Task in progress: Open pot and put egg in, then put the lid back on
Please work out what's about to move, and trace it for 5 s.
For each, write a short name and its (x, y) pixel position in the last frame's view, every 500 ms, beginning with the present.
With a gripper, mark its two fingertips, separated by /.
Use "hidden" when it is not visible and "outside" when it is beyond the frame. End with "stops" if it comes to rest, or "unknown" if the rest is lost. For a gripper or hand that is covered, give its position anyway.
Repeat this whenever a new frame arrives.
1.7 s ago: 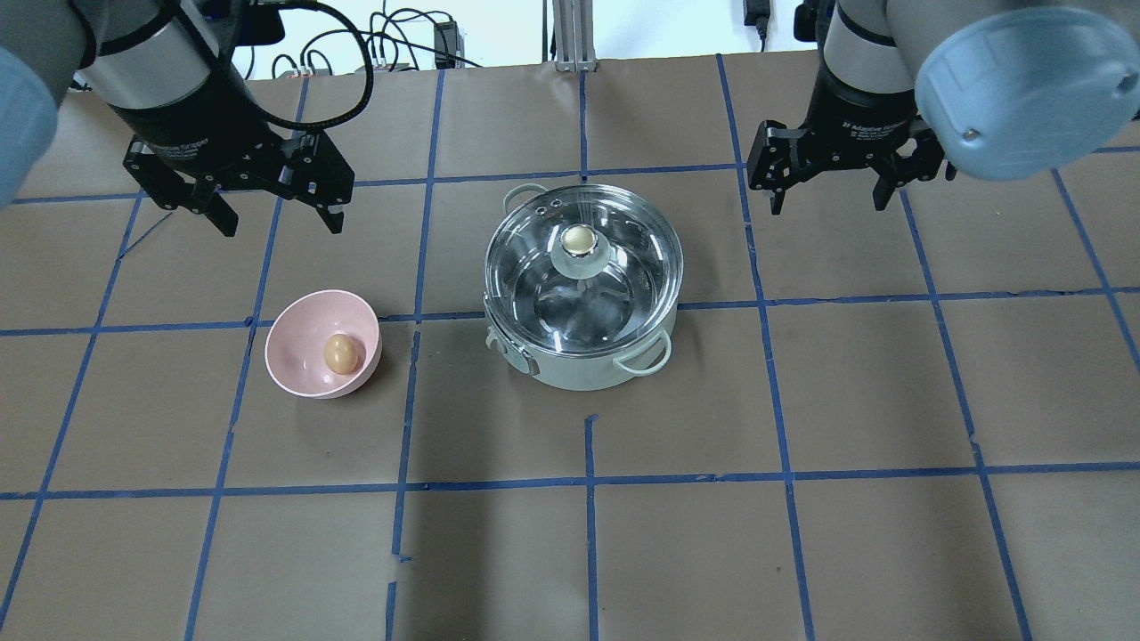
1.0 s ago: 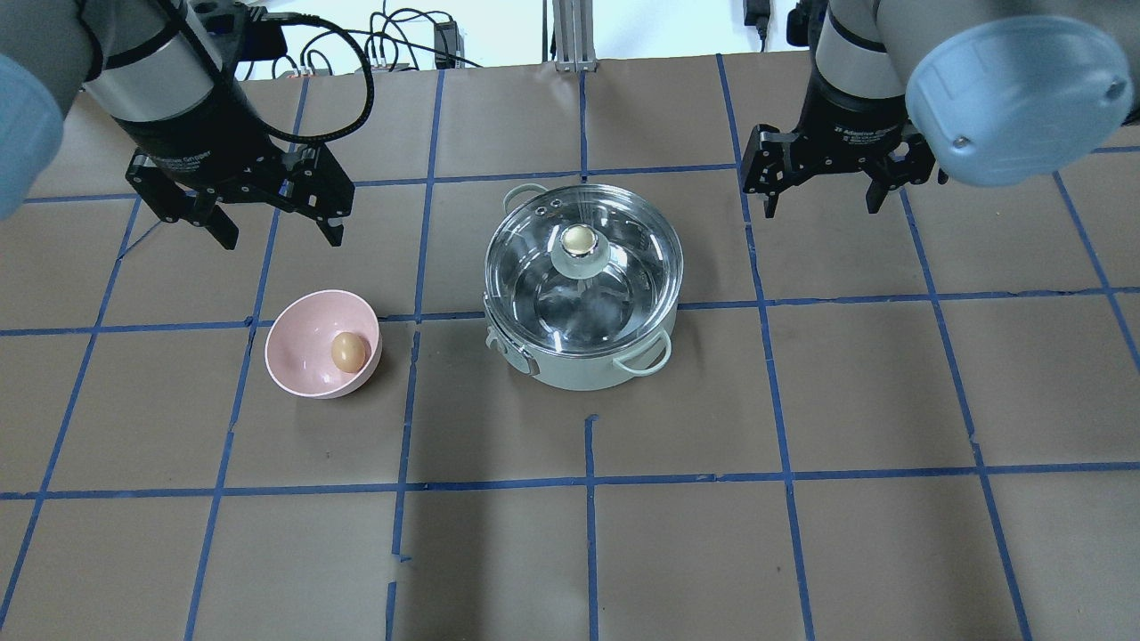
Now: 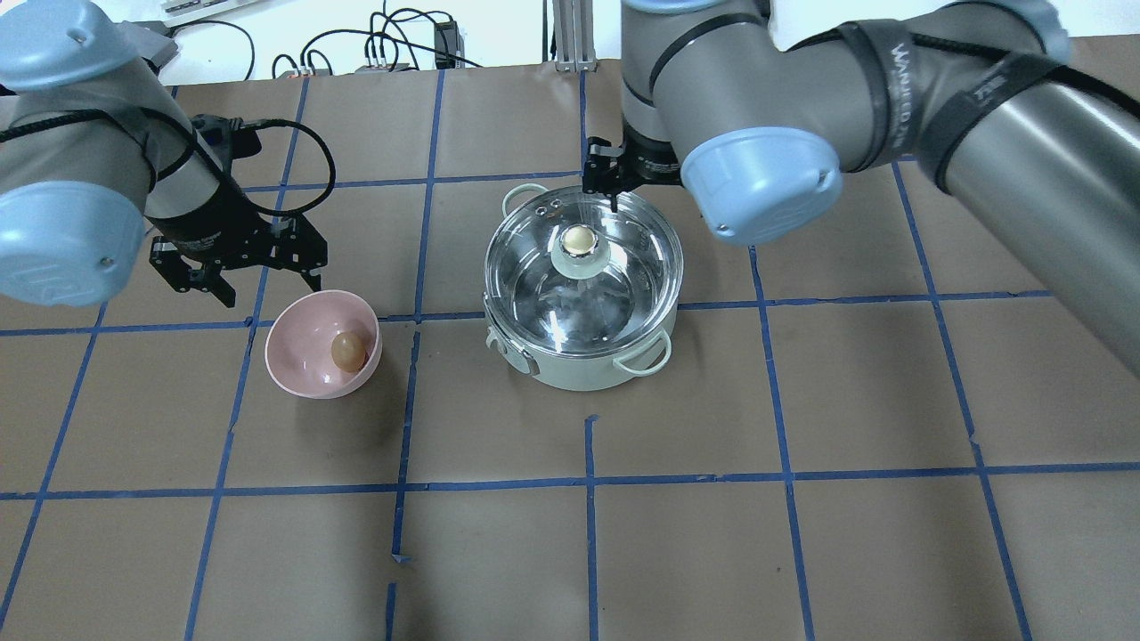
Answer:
glass pot lid: (582, 267) (582, 267) (582, 267) (582, 267) (582, 267) (582, 267) (585, 262) (593, 249) (647, 231) (720, 211) (793, 191)
robot's left gripper: (237, 300)/(315, 285) (260, 325)/(331, 309) (268, 339)/(336, 323) (274, 341)/(340, 323) (290, 354)/(352, 334) (293, 356)/(354, 336) (294, 359)/(355, 339) (297, 354)/(356, 334) stops
robot's right gripper: (619, 205)/(701, 211) (560, 216)/(637, 226) (541, 234)/(615, 242) (548, 246)/(612, 252) (554, 247)/(604, 252) (556, 242)/(602, 246) (559, 240)/(601, 244) (566, 229)/(606, 231) (609, 182)/(651, 185) (686, 146)/(731, 149) (789, 134)/(839, 135)

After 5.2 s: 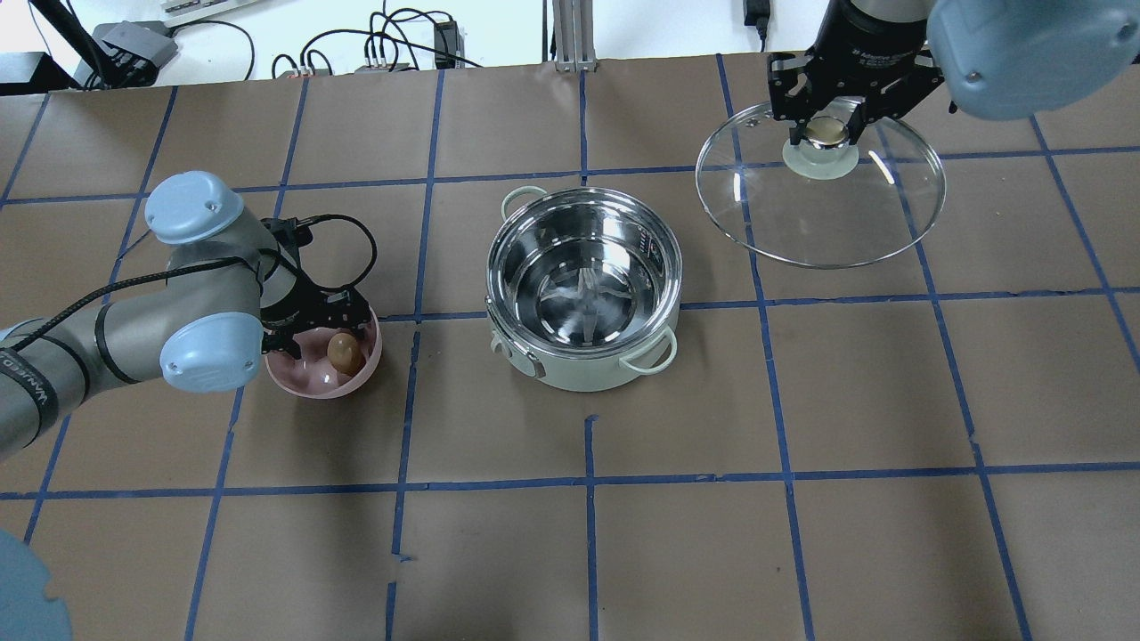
brown egg: (346, 353) (341, 354) (337, 355) (335, 357) (334, 357) (333, 356) (321, 319) (342, 292) (457, 254) (510, 258) (545, 268)
glass pot lid: (819, 183) (827, 190) (835, 196) (848, 199) (861, 197) (862, 194) (858, 182) stops
robot's left gripper: (303, 353)/(361, 335) (308, 357)/(365, 339) (313, 356)/(362, 341) (316, 355)/(360, 342) (322, 354)/(352, 345) (318, 349)/(348, 340) (302, 318)/(334, 309) (355, 264)/(390, 256) (470, 243)/(506, 234) (525, 248)/(560, 243) (524, 266)/(557, 263)
robot's right gripper: (797, 141)/(846, 142) (798, 154)/(847, 154) (802, 156)/(850, 156) (831, 159)/(879, 158) (838, 156)/(886, 154) (839, 149)/(887, 146) (836, 142)/(884, 138) stops

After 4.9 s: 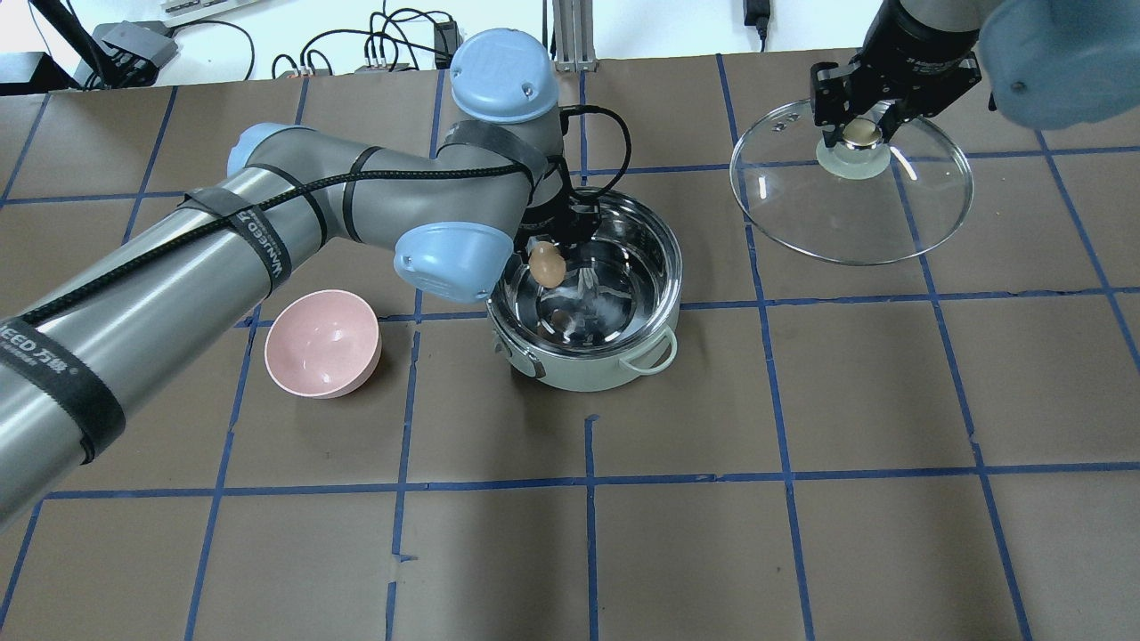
brown egg: (547, 265) (539, 280) (529, 290) stops
glass pot lid: (851, 180) (851, 180) (851, 180) (835, 181) (757, 196) (641, 229) (607, 248) (591, 256) (577, 264) stops
robot's left gripper: (526, 261)/(559, 258) (520, 272)/(553, 269) (506, 261)/(563, 257) (443, 231)/(518, 222) (296, 219)/(387, 204) (206, 215)/(306, 200) (196, 219)/(299, 217) (208, 187)/(305, 181) (204, 199)/(299, 190) (196, 197)/(292, 186) (194, 197)/(292, 185)
robot's right gripper: (830, 141)/(877, 138) (830, 141)/(878, 139) (830, 142)/(877, 139) (813, 140)/(860, 138) (704, 158)/(751, 159) (612, 184)/(656, 184) (584, 211)/(627, 212) (560, 225)/(602, 224) (559, 236)/(601, 232) stops

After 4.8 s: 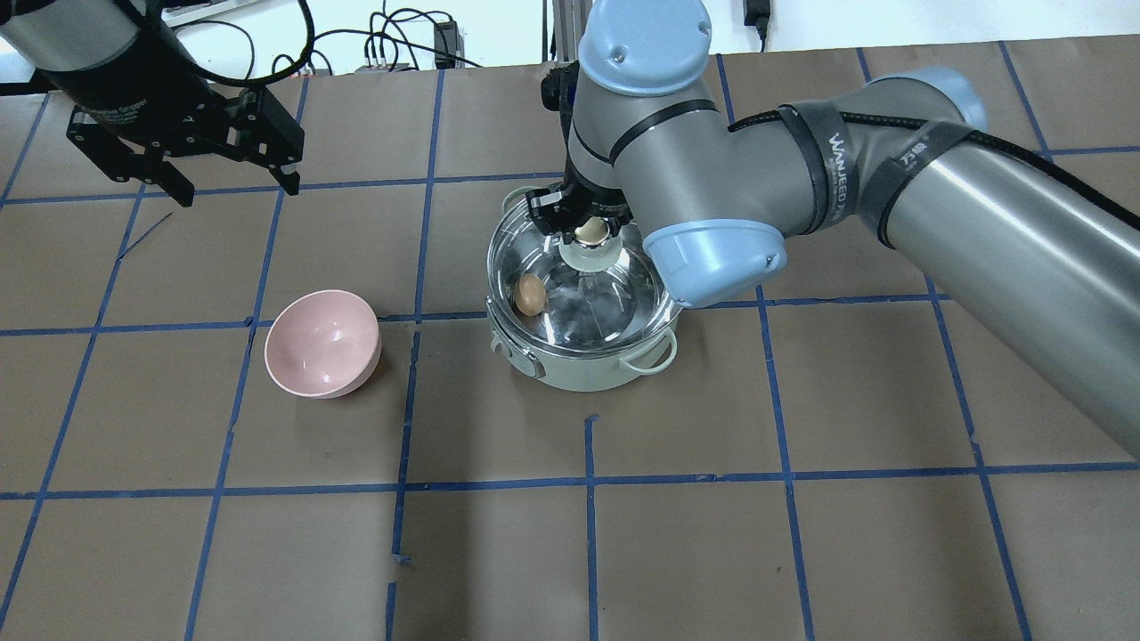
robot's right gripper: (567, 234)/(608, 229) (564, 238)/(604, 232) (557, 243)/(597, 236) (555, 244)/(595, 238) (555, 244)/(595, 237) (555, 243)/(594, 236) (555, 244)/(595, 236) (555, 243)/(600, 235) (558, 230)/(608, 221) (642, 180)/(707, 173) (739, 160)/(826, 159)

